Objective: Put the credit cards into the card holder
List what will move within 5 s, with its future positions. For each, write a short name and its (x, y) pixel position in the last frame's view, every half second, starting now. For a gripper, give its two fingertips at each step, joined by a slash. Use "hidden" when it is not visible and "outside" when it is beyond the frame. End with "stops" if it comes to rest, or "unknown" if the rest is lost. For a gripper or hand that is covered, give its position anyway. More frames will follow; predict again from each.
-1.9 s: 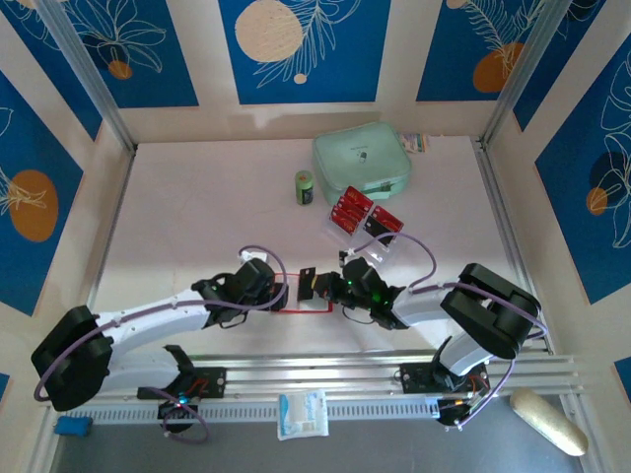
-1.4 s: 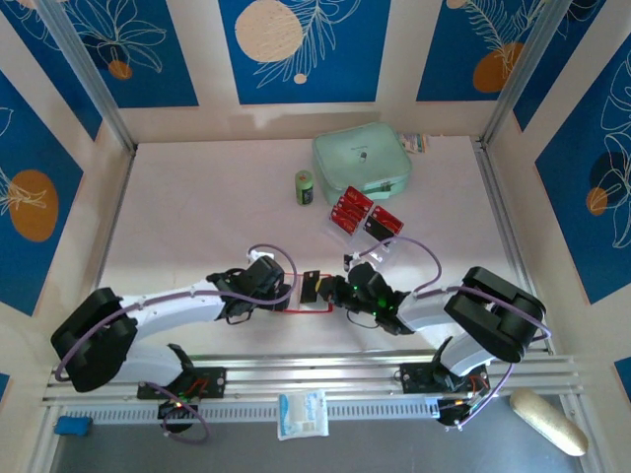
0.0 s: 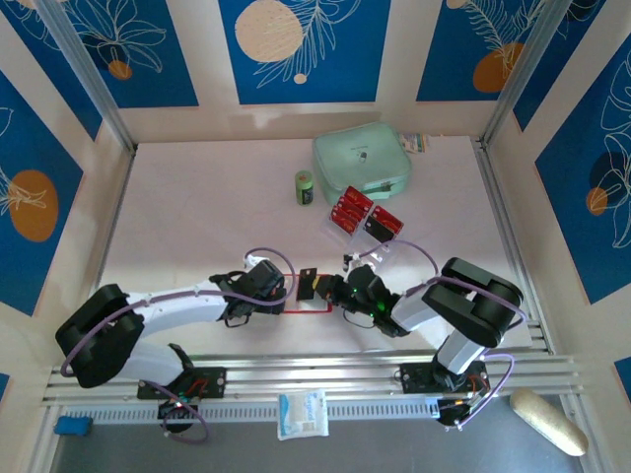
black credit card: (307, 284) (307, 285) (306, 285) (305, 286) (305, 289) (305, 291) (304, 293) (298, 294) (295, 293) stops
robot's right gripper: (316, 282)/(317, 282) (316, 283)/(317, 283) (316, 283)/(317, 283) (315, 283)/(315, 284) (315, 287)/(316, 287) (315, 289)/(315, 289) (315, 291)/(315, 292) (310, 291)/(310, 291) (307, 285)/(315, 289) (308, 277)/(309, 278) (300, 291)/(301, 291)

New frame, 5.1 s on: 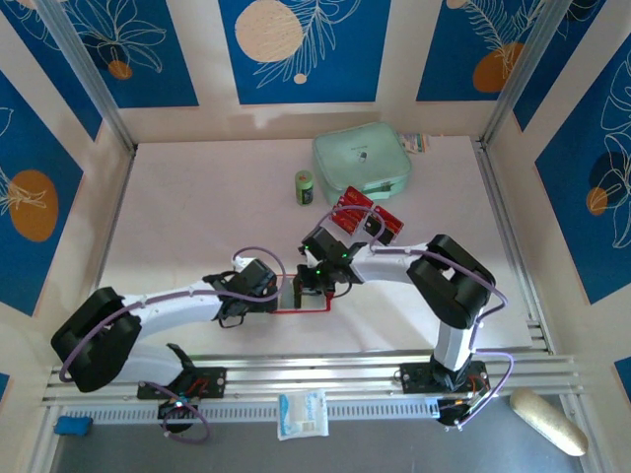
robot's left gripper: (232, 296)/(267, 297) (232, 295)/(267, 295) (229, 297)/(263, 297) (229, 297)/(264, 297) (228, 297)/(263, 295) (228, 283)/(263, 280) (241, 279)/(275, 276) (255, 286)/(289, 286) (261, 287)/(295, 288) stops
robot's right gripper: (297, 291)/(298, 291) (294, 289)/(295, 289) (300, 289)/(300, 289) (293, 291)/(293, 291) (292, 289)/(293, 289) (306, 272)/(307, 272) (319, 279)/(320, 279) (320, 281)/(320, 281) (318, 280)/(319, 280) (314, 281)/(315, 281) (310, 282)/(310, 282)

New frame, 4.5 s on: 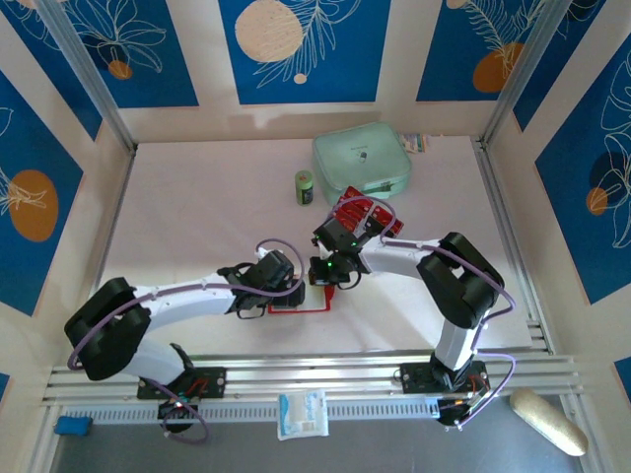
robot's left gripper: (263, 290)/(297, 291) (266, 288)/(299, 290) (266, 292)/(298, 294) (266, 292)/(295, 294) (265, 293)/(295, 294) (255, 287)/(288, 289) (238, 286)/(272, 286) (237, 291)/(271, 291) (242, 292)/(276, 292) (248, 289)/(282, 290) (242, 297)/(276, 297)
robot's right gripper: (314, 281)/(315, 281) (310, 282)/(310, 282) (310, 282)/(310, 282) (309, 280)/(316, 280) (304, 282)/(313, 283) (284, 277)/(301, 280) (265, 284)/(284, 287) (266, 278)/(285, 281) (270, 266)/(287, 272) (269, 271)/(286, 278) (272, 263)/(288, 271)

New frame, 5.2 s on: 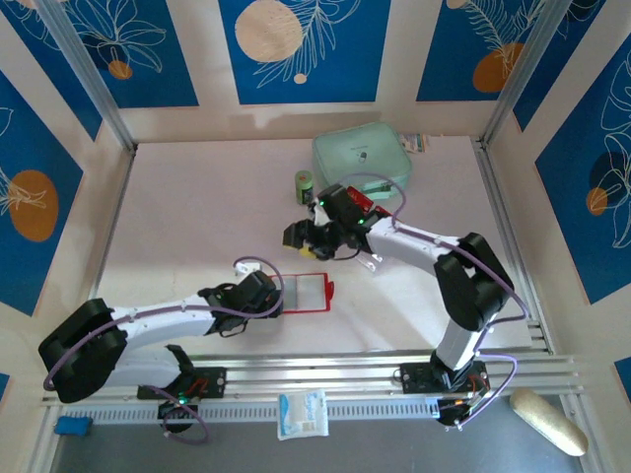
red credit card: hidden (343, 221) (343, 221) (343, 221) (342, 222) (341, 222) (341, 221) (341, 221) (341, 221) (339, 225) (328, 247)
robot's left gripper: (239, 298)/(274, 298) (238, 299)/(272, 299) (238, 299)/(272, 299) (238, 298)/(272, 298) (238, 298)/(272, 298) (238, 298)/(272, 298) (238, 298)/(272, 299) (238, 299)/(272, 299) (238, 299)/(272, 299) (238, 298)/(273, 298) (250, 279)/(285, 281)
robot's right gripper: (285, 244)/(301, 251) (327, 211)/(344, 209) (343, 214)/(354, 209) (344, 218)/(352, 214) (343, 219)/(347, 216) (338, 213)/(339, 213) (332, 217)/(341, 209) (337, 217)/(339, 216) (337, 218)/(341, 214) (340, 216)/(340, 215) (332, 206)/(333, 206)

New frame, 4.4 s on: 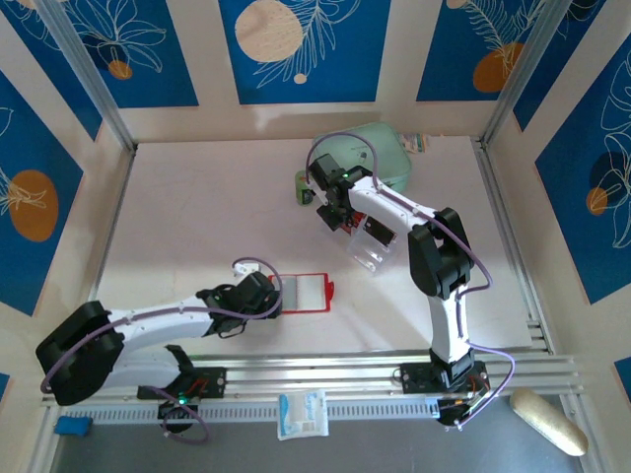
red credit card: (341, 221) (330, 243) (319, 264) (310, 282) (305, 282) (303, 283) (303, 286) (303, 289) (303, 291) (302, 293) (297, 293)
robot's left gripper: (238, 298)/(273, 298) (248, 280)/(283, 282) (249, 285)/(283, 289) (239, 292)/(274, 296) stops
robot's right gripper: (340, 216)/(340, 216) (334, 209)/(335, 208) (326, 238)/(326, 238) (317, 276)/(318, 276) (312, 274)/(312, 275) (313, 278)/(313, 278) (315, 282)/(315, 282) (314, 284)/(314, 284) (313, 287)/(313, 287) (314, 290)/(314, 290) (303, 290)/(303, 290)

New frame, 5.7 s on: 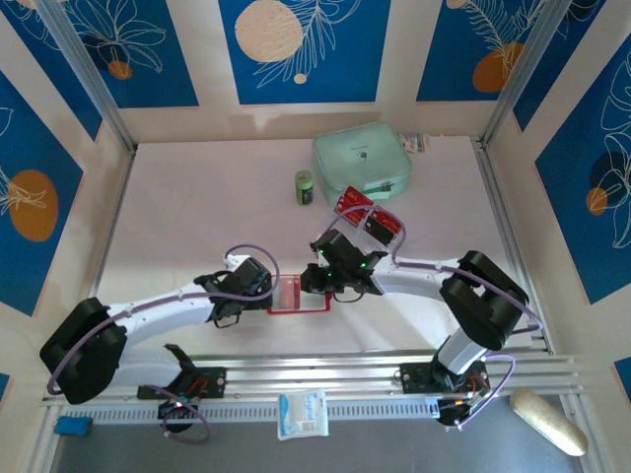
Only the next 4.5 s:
robot's left gripper: (226, 294)/(261, 292) (227, 297)/(262, 296) (227, 296)/(262, 296) (222, 287)/(257, 284) (230, 275)/(264, 269) (241, 272)/(275, 268) (252, 272)/(284, 267) (260, 276)/(290, 272) (265, 277)/(294, 273) (267, 277)/(295, 273)
robot's right gripper: (303, 285)/(305, 285) (300, 291)/(301, 291) (294, 291)/(295, 291) (312, 286)/(313, 286) (321, 284)/(321, 284) (321, 285)/(322, 285) (314, 285)/(315, 285) stops

